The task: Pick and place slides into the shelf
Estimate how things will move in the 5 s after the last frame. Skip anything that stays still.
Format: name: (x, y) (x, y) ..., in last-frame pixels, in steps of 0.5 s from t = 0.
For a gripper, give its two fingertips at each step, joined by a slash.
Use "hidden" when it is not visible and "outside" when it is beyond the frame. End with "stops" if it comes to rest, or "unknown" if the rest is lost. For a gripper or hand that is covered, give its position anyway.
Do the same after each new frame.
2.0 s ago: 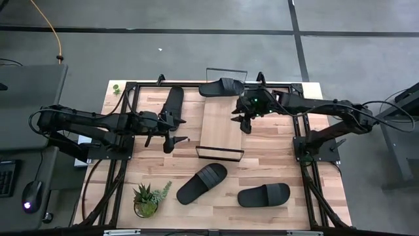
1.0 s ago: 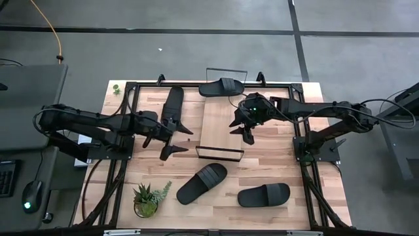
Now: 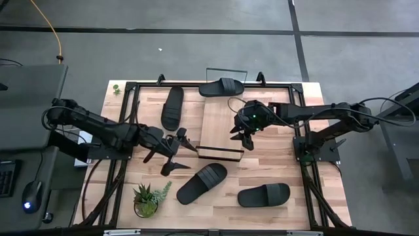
black slide sandal: (264, 195) (264, 195) (264, 195) (264, 195) (264, 195) (264, 195) (264, 195) (264, 195) (265, 196) (272, 196) (276, 198)
robot's right gripper: (231, 139)/(230, 133) (234, 152)/(233, 146) (235, 148)/(235, 142) (246, 170)/(245, 164) (266, 181)/(266, 175) (275, 189)/(275, 183) (270, 197)/(268, 191) (267, 195)/(264, 190) (269, 198)/(266, 192) (277, 196)/(274, 191) (280, 202)/(278, 196)

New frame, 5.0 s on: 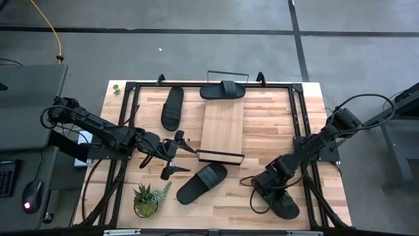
black slide sandal: (276, 198) (276, 198) (277, 198) (277, 198) (279, 199) (281, 200) (281, 199) (283, 191) (276, 183) (253, 189) (233, 200)
robot's left gripper: (196, 154)/(191, 171) (196, 154)/(191, 171) (196, 154)/(191, 171) (196, 154)/(191, 171) (196, 154)/(191, 171) (196, 154)/(191, 171) (197, 152)/(192, 169) (196, 152)/(192, 169) (197, 152)/(192, 169) (197, 158)/(190, 175) (202, 169)/(192, 185)
robot's right gripper: (280, 202)/(278, 196) (279, 204)/(276, 198) (280, 204)/(277, 198) (279, 203)/(277, 197) (281, 207)/(279, 201) (282, 208)/(281, 205) (283, 205)/(283, 205) (285, 199)/(285, 199) (279, 194)/(279, 194) (261, 204)/(261, 204) (242, 218)/(242, 218)

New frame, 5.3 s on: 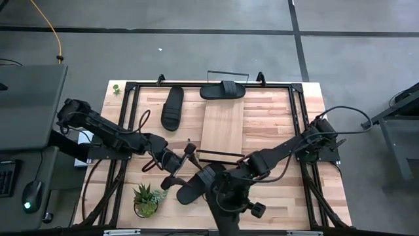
black slide sandal: (221, 207) (217, 210) (218, 211) (218, 211) (217, 212) (215, 212) (213, 212) (212, 212) (214, 204) (216, 193) (211, 184)
robot's left gripper: (203, 173)/(193, 188) (208, 179)/(197, 195) (214, 187)/(202, 202) (212, 188)/(201, 202) (207, 191)/(194, 204) (206, 194)/(192, 206) (205, 197)/(195, 206) (201, 201)/(198, 204) (200, 201)/(198, 203) (204, 192)/(202, 194) (195, 188)/(193, 190)
robot's right gripper: (235, 221)/(235, 221) (230, 224)/(230, 224) (230, 224)/(230, 224) (229, 221)/(229, 221) (229, 220)/(229, 220) (227, 220)/(227, 220) (225, 221)/(225, 221) (224, 220)/(224, 220) (223, 218)/(219, 216) (216, 201)/(211, 195) (220, 180)/(215, 173)

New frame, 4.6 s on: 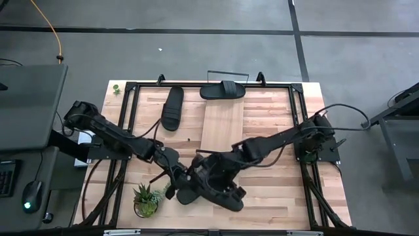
black slide sandal: (217, 191) (210, 182) (203, 165) (205, 136) (208, 117) (205, 116) (199, 104) (195, 94) stops
robot's left gripper: (203, 190)/(201, 192) (193, 186)/(191, 188) (187, 165)/(186, 168) (191, 132)/(190, 134) (192, 119)/(191, 121) (188, 120)/(188, 122) (178, 110)/(178, 112) (176, 104)/(177, 105) stops
robot's right gripper: (217, 197)/(211, 191) (222, 178)/(217, 172) (228, 178)/(224, 171) (229, 156)/(228, 148) (233, 145)/(233, 138) (236, 131)/(238, 124) (238, 97)/(241, 91) (238, 88)/(240, 86) (230, 72)/(232, 72) (224, 79)/(226, 79) (225, 81)/(228, 81)

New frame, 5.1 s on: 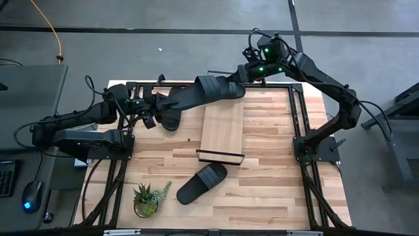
black slide sandal: (198, 94) (197, 93) (197, 92) (197, 91) (198, 92) (201, 89) (212, 83) (217, 83) (230, 82) (232, 94) (228, 100)
robot's left gripper: (179, 102)/(179, 103) (179, 101)/(179, 103) (179, 101)/(179, 102) (179, 102)/(179, 103) (179, 102)/(179, 104) (178, 94)/(180, 105) (178, 93)/(180, 110) (178, 98)/(180, 110) stops
robot's right gripper: (225, 81)/(228, 82) (230, 77)/(233, 77) (227, 80)/(229, 80) (222, 79)/(225, 79) (224, 80)/(224, 80) (227, 77)/(227, 77) (235, 71)/(235, 71) (237, 70)/(237, 70) (257, 74)/(257, 74) (256, 91)/(256, 91) (252, 99)/(252, 99)

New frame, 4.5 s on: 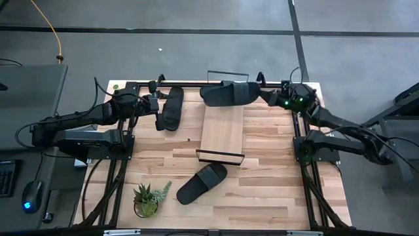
black slide sandal: (232, 94) (228, 100) (223, 105) stops
robot's right gripper: (256, 91)/(256, 91) (252, 99)/(252, 99) (244, 103)/(244, 103) (243, 104)/(243, 104) (243, 103)/(243, 103) (243, 103)/(244, 103) (243, 106)/(247, 106) (240, 103)/(244, 103) (241, 104)/(245, 103) (232, 111)/(234, 106) (231, 107)/(232, 102)

